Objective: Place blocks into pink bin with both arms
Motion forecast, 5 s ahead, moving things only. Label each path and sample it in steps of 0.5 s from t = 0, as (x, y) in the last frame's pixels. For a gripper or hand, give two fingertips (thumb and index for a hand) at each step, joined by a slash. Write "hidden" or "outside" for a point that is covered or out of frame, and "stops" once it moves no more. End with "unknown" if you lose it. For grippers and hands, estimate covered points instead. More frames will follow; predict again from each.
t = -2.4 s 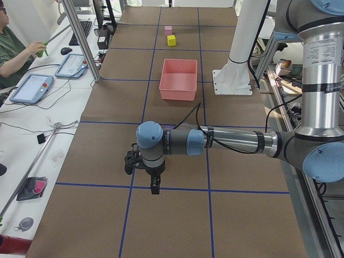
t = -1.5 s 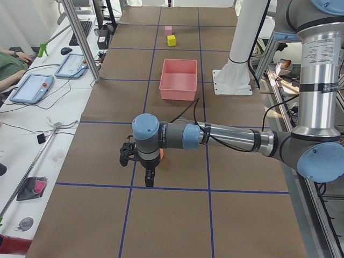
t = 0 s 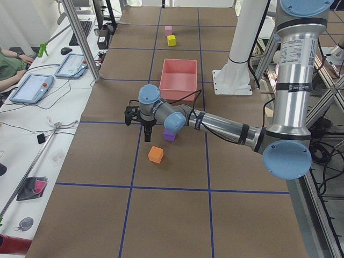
orange block: (156, 155) (156, 155) (156, 155) (156, 155) (156, 155) (156, 156) (157, 156) (159, 150) (161, 107) (164, 65) (171, 63)
human hand: (29, 62)/(34, 61) (26, 64)/(31, 65) (29, 60)/(34, 61) (26, 50)/(30, 51) (5, 27)/(9, 31) outside outside outside outside outside outside
robot's left gripper: (148, 141)/(149, 126) (149, 148)/(152, 134) (148, 155)/(152, 141) (149, 155)/(155, 143) (150, 158)/(157, 146) (150, 161)/(157, 148) (152, 161)/(157, 150) (155, 149)/(159, 141) (154, 103)/(156, 95) (163, 69)/(163, 62) (178, 59)/(177, 52)
robot's right gripper: (163, 7)/(163, 4) (162, 10)/(162, 7) (161, 14)/(162, 11) (160, 15)/(161, 13) (160, 15)/(161, 13) (159, 17)/(160, 15) (159, 18)/(160, 16) (159, 18)/(160, 16) (160, 24)/(161, 21) (167, 33)/(167, 28) (171, 34)/(170, 29)

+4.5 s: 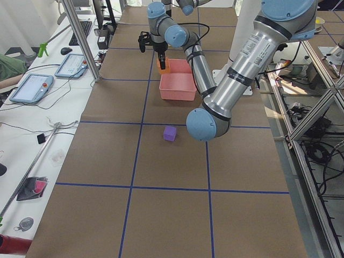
orange block: (163, 66) (171, 63) (178, 60) (183, 59) (184, 60) (184, 62) (183, 65) (181, 71) (181, 71) hidden hidden
yellow block: hidden hidden hidden (171, 40) (171, 40) (171, 40) (170, 38) (168, 35) (161, 20) (164, 25) (169, 33)
robot's left gripper: (162, 71)/(162, 63) (177, 59)/(176, 52) (183, 60)/(181, 54) (183, 61)/(182, 54) (185, 61)/(184, 55) (185, 64)/(183, 58) (184, 66)/(182, 57) (182, 64)/(180, 54) (181, 75)/(182, 65) (178, 94)/(180, 84) (177, 110)/(180, 99)
robot's right gripper: (167, 33)/(167, 28) (171, 34)/(169, 29) (171, 37)/(169, 31) (171, 39)/(169, 34) (172, 40)/(170, 35) (172, 40)/(170, 35) (172, 40)/(170, 37) (168, 32)/(167, 29) (161, 18)/(161, 16) (162, 19)/(163, 17) (169, 32)/(170, 29)

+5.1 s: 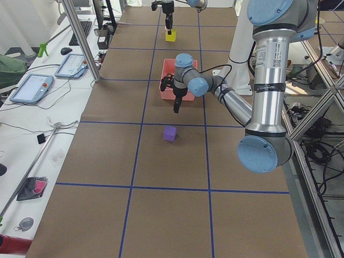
yellow block: (170, 35) (174, 49) (177, 62) (179, 66) (180, 68) (180, 70) (179, 75) (178, 80) (173, 85) stops
purple block: (170, 133) (170, 133) (170, 133) (170, 133) (170, 133) (170, 133) (170, 133) (169, 132) (167, 124) (169, 102) (172, 78)
robot's left gripper: (176, 114)/(179, 103) (173, 120)/(176, 109) (169, 126)/(173, 115) (167, 132)/(171, 121) (165, 136)/(169, 125) (165, 138)/(169, 127) (165, 139)/(169, 128) (166, 135)/(167, 128) (163, 126)/(164, 119) (152, 95)/(153, 88) (160, 67)/(159, 60)
robot's right gripper: (171, 36)/(172, 33) (174, 50)/(175, 47) (177, 64)/(178, 60) (179, 67)/(180, 64) (179, 69)/(180, 65) (179, 70)/(180, 66) (177, 74)/(178, 70) (177, 73)/(179, 67) (178, 68)/(179, 62) (168, 54)/(171, 49) (160, 34)/(160, 27)

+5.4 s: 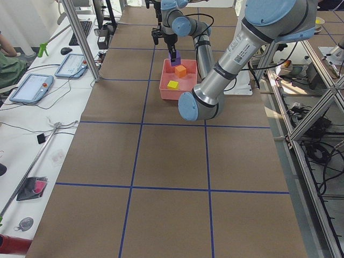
purple block: (175, 59) (180, 62) (183, 64) (186, 65) (186, 65) (186, 65) (185, 69) (183, 76) (181, 82) stops
pink block: hidden (168, 31) (168, 31) (168, 31) (168, 31) (168, 31) (166, 28) (163, 24) (159, 19) (160, 20) (169, 37)
robot's left gripper: (172, 62)/(170, 56) (178, 64)/(177, 59) (182, 66)/(180, 60) (184, 67)/(183, 62) (185, 68)/(183, 63) (185, 68)/(183, 63) (185, 68)/(184, 63) (187, 69)/(185, 61) (182, 67)/(181, 58) (164, 84)/(166, 74) (149, 102)/(154, 91)
robot's right gripper: (160, 25)/(157, 18) (160, 24)/(159, 18) (163, 27)/(162, 21) (165, 28)/(164, 22) (166, 29)/(165, 23) (168, 31)/(167, 26) (168, 32)/(167, 28) (166, 30)/(166, 27) (159, 18)/(159, 16) (155, 17)/(156, 14) (168, 41)/(169, 37)

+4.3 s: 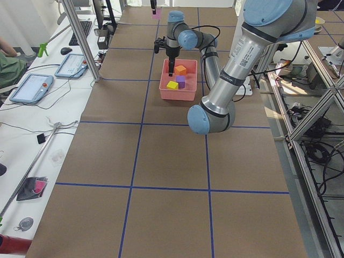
pink block: (156, 13) (166, 31) (174, 43) (181, 53) (188, 62) (190, 72) (190, 80) stops
robot's left gripper: (171, 76)/(172, 67) (151, 99)/(156, 88) (149, 105)/(154, 93) (149, 106)/(153, 94) (149, 108)/(153, 96) (148, 119)/(153, 106) (140, 136)/(146, 122) (140, 143)/(145, 128) (148, 162)/(152, 145) (157, 186)/(160, 166) (154, 191)/(156, 171)
robot's right gripper: (155, 14)/(156, 11) (162, 30)/(163, 27) (180, 58)/(181, 53) (189, 67)/(189, 63) (189, 68)/(189, 60) (174, 52)/(175, 45) (162, 26)/(162, 20) (160, 16)/(161, 10) (163, 7)/(163, 2) (170, 2)/outside (171, 2)/outside

